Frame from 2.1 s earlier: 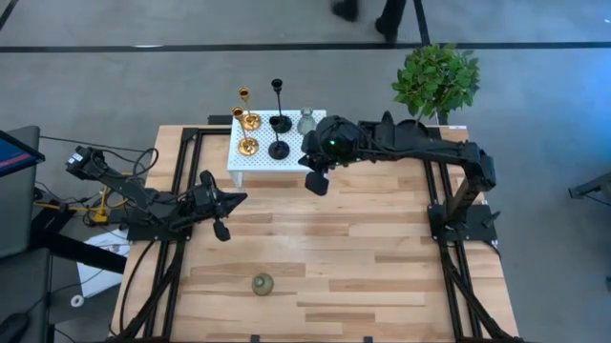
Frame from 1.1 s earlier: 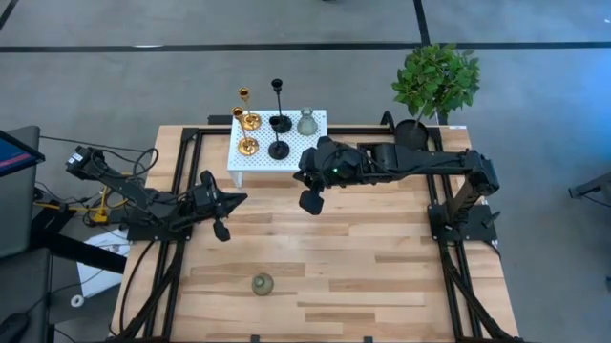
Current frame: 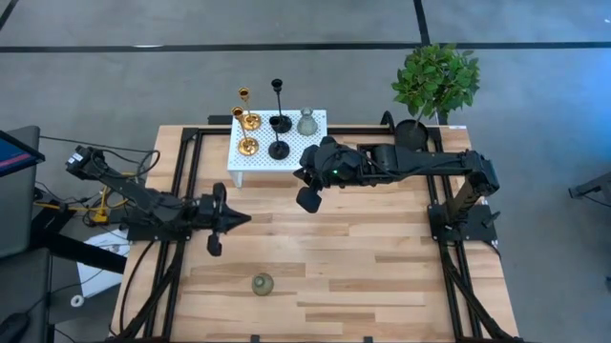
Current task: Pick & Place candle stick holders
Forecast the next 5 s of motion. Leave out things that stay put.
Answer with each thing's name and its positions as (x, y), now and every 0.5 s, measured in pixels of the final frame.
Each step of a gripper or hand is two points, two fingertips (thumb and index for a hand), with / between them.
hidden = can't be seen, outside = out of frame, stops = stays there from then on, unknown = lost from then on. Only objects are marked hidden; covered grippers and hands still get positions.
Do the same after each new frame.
green glass candle holder: (263, 284) (263, 284) (263, 284) (263, 284) (263, 284) (263, 284) (263, 284) (266, 280) (270, 269) (276, 248) (288, 213)
robot's left gripper: (250, 218)/(250, 218) (248, 234)/(248, 234) (247, 259)/(247, 259) (239, 272)/(238, 273) (248, 270)/(246, 277) (260, 272)/(253, 292) (268, 273)/(262, 291) (268, 276)/(267, 283) (274, 264)/(272, 272) (277, 243)/(277, 250) (290, 206)/(292, 213)
robot's right gripper: (294, 175)/(294, 175) (295, 173)/(295, 173) (295, 172)/(295, 172) (295, 173)/(295, 173) (297, 176)/(297, 176) (299, 177)/(299, 177) (305, 179)/(305, 179) (308, 179)/(308, 179) (314, 181)/(314, 181) (323, 171)/(323, 171) (336, 164)/(336, 164)

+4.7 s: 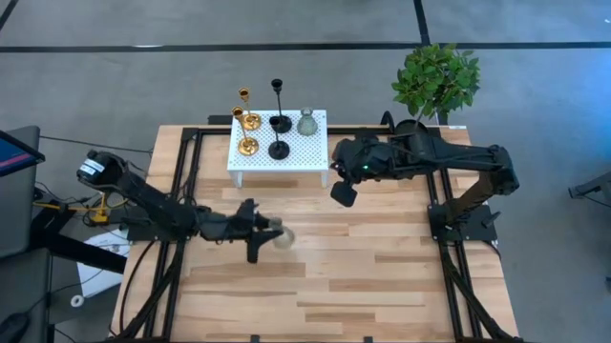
green glass candle holder: (281, 234) (292, 198) (308, 170) (322, 160) (316, 155) (310, 147) (309, 146) (307, 145) (310, 148) stops
robot's left gripper: (281, 227)/(282, 234) (292, 189)/(295, 196) (308, 164)/(312, 169) (320, 152)/(326, 157) (313, 145)/(320, 149) (306, 136)/(313, 139) (304, 137)/(311, 140) (306, 136)/(313, 139) (302, 136)/(318, 143) (304, 139)/(318, 149) (307, 150)/(315, 157)
robot's right gripper: (331, 166)/(331, 166) (335, 164)/(335, 164) (363, 163)/(363, 163) (396, 158)/(396, 158) stops

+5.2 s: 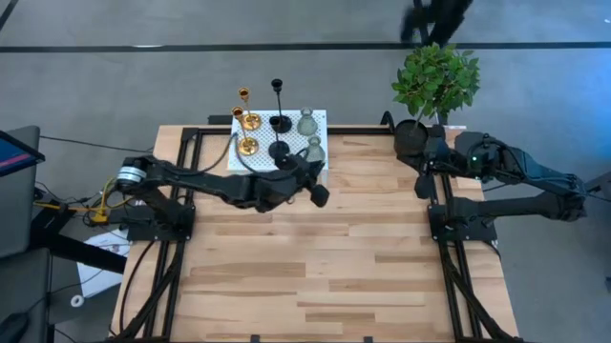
passerby's right hand: outside (574, 60)/(577, 67) (582, 228)/(594, 236) outside outside outside outside outside outside outside outside
robot's left gripper: (320, 161)/(323, 163) (322, 155)/(322, 155) (317, 145)/(317, 145) (326, 156)/(326, 156) (296, 194)/(296, 194) (259, 199)/(259, 199) (230, 201)/(230, 201) (223, 196)/(223, 196) (236, 212)/(236, 212) (238, 231)/(238, 231) (242, 228)/(242, 229)
robot's right gripper: (396, 157)/(396, 157) (397, 157)/(397, 157) (397, 157)/(397, 157) (397, 157)/(397, 157) (392, 162)/(392, 162) (393, 163)/(393, 163) (395, 162)/(395, 162) (395, 162)/(395, 162) (400, 164)/(400, 164) (414, 162)/(414, 162) (422, 165)/(422, 165)

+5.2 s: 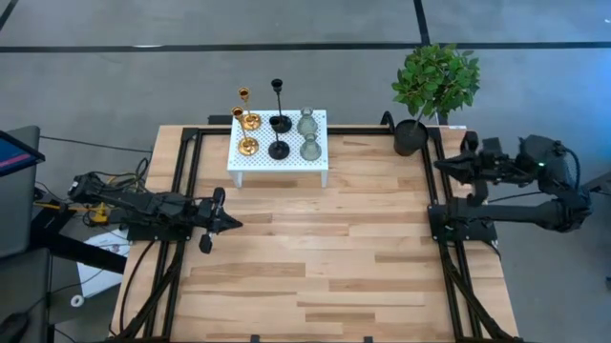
robot's right gripper: (431, 164)/(431, 164) (465, 157)/(465, 157) (444, 160)/(444, 160) (417, 166)/(417, 166) (394, 180)/(394, 180) (383, 188)/(383, 188) stops

